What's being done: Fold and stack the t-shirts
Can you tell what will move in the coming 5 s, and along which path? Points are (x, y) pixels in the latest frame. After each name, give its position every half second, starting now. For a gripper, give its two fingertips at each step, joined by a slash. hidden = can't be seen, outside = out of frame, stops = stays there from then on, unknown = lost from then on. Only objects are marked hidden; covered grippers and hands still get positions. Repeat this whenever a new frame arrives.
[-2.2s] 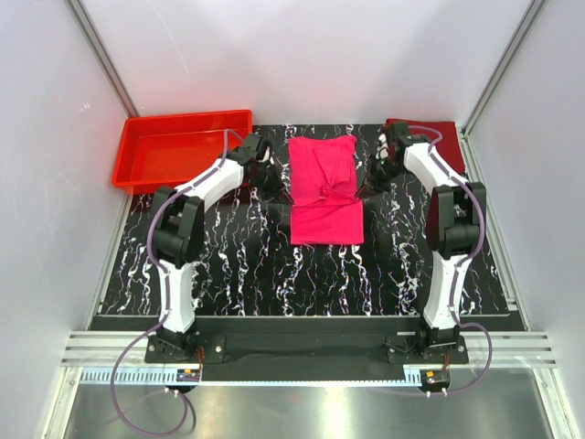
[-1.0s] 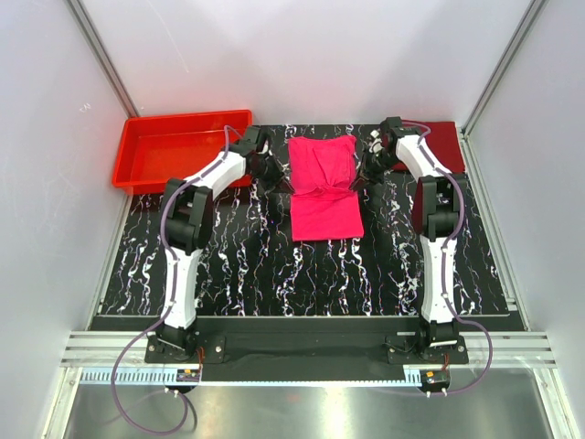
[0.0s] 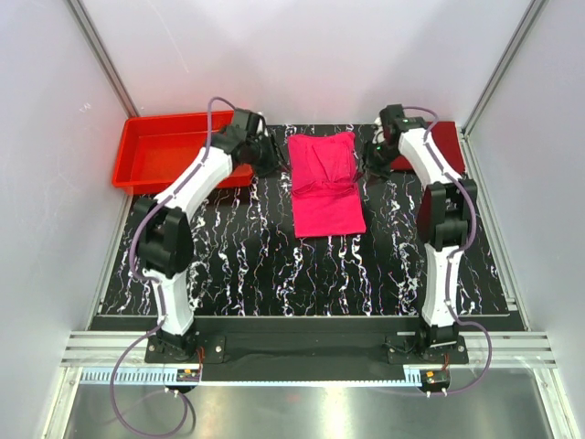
left gripper: (282, 175)/(289, 170) (305, 224)/(314, 219) (302, 234)/(311, 229) (298, 223)/(307, 219) (291, 192)/(300, 190) (291, 191)/(299, 189) (291, 190)/(298, 188) (293, 185)/(298, 184) (294, 180)/(298, 178) (294, 175)/(298, 173) (300, 180)/(306, 178)
right gripper: (355, 177)/(367, 184) (326, 198)/(341, 200) (322, 180)/(337, 183) (329, 165)/(341, 167) (345, 168)/(357, 172) (341, 177)/(354, 180) (344, 178)/(354, 180) (348, 178)/(354, 180) (353, 176)/(356, 178) (353, 169)/(356, 172) (354, 178)/(360, 180)

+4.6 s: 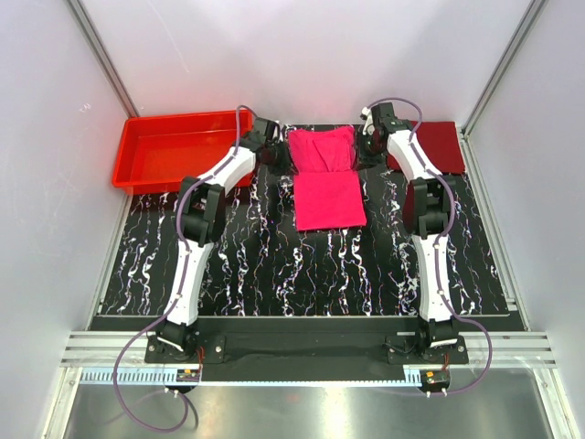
bright pink t-shirt: (326, 178) (326, 178) (325, 181) (320, 194) (313, 209) (313, 209) (313, 209) (313, 209) (312, 211) (311, 212) (308, 231)
left gripper: (294, 174)/(298, 172) (302, 183)/(310, 180) (304, 203)/(313, 200) (298, 229)/(308, 227) (283, 251)/(295, 250) (268, 267)/(282, 261) (269, 268)/(282, 258) (271, 268)/(282, 255) (271, 267)/(278, 258) (271, 266)/(275, 261) (266, 284)/(269, 281)
right gripper: (353, 167)/(356, 170) (354, 182)/(361, 184) (345, 202)/(355, 205) (334, 225)/(347, 230) (339, 249)/(355, 255) (345, 262)/(360, 270) (343, 258)/(355, 269) (340, 255)/(350, 267) (340, 258)/(347, 267) (341, 262)/(345, 266) (339, 281)/(343, 284)

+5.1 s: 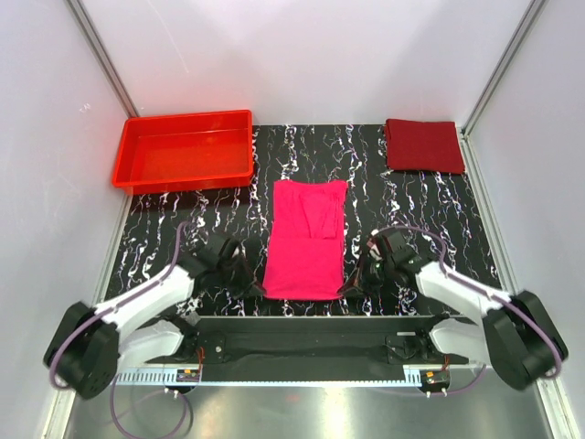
bright pink t-shirt: (307, 241) (308, 256) (308, 239) (308, 232) (308, 227) (308, 220) (316, 210) stops
left gripper: (263, 295)/(266, 292) (260, 298)/(262, 295) (263, 257)/(265, 254) (269, 223)/(271, 221) (274, 200)/(276, 198) (280, 185)/(282, 183) (282, 163)/(290, 156) (283, 161)/(294, 158) (290, 180)/(302, 179) stops
right gripper: (338, 292)/(342, 294) (342, 307)/(345, 310) (342, 271)/(345, 274) (341, 239)/(344, 241) (341, 216)/(343, 219) (340, 201)/(343, 204) (353, 181)/(359, 189) (357, 167)/(369, 175) (357, 172)/(366, 181) (355, 175)/(363, 183) (352, 181)/(358, 185)

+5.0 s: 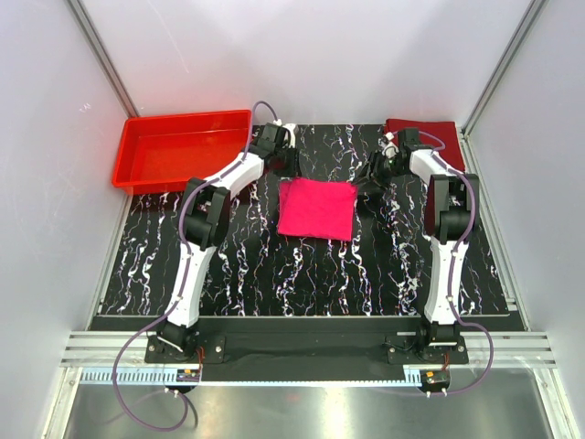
bright pink t-shirt: (316, 209) (316, 209) (316, 201) (313, 197) (313, 197) (313, 197) (313, 197) (309, 200) (323, 194) (365, 175) (408, 149)
left gripper: (294, 178)/(301, 177) (297, 177)/(301, 177) (284, 167)/(288, 166) (278, 168)/(281, 167) (270, 159)/(278, 157) (271, 171)/(281, 169) (271, 171)/(283, 165) (265, 187)/(277, 181) (258, 205)/(270, 198) (259, 222)/(271, 217) (264, 226)/(276, 224)
right gripper: (352, 181)/(357, 186) (351, 182)/(354, 185) (350, 170)/(353, 173) (343, 164)/(346, 167) (344, 150)/(352, 160) (339, 165)/(354, 176) (334, 171)/(350, 181) (328, 182)/(336, 184) (343, 175)/(346, 176) (375, 150)/(378, 152) (409, 126)/(412, 128)

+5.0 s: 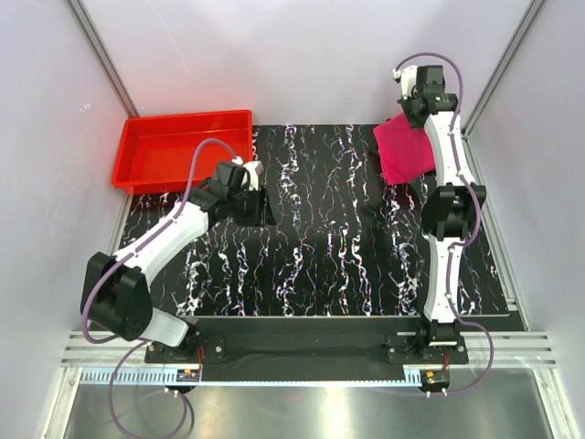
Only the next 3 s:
bright pink t-shirt: (409, 148) (408, 136) (412, 130) (420, 133) (425, 139) stops
left gripper: (264, 226)/(276, 224) (265, 226)/(277, 224) (266, 228)/(278, 226) (268, 226)/(280, 224) (273, 233)/(284, 232) (279, 223)/(291, 222) (267, 243)/(284, 238)
right gripper: (409, 125)/(413, 127) (413, 115)/(417, 117) (418, 110)/(422, 112) (427, 117)/(431, 118) (436, 132)/(441, 134) (449, 113)/(460, 115) (406, 145)/(425, 159)

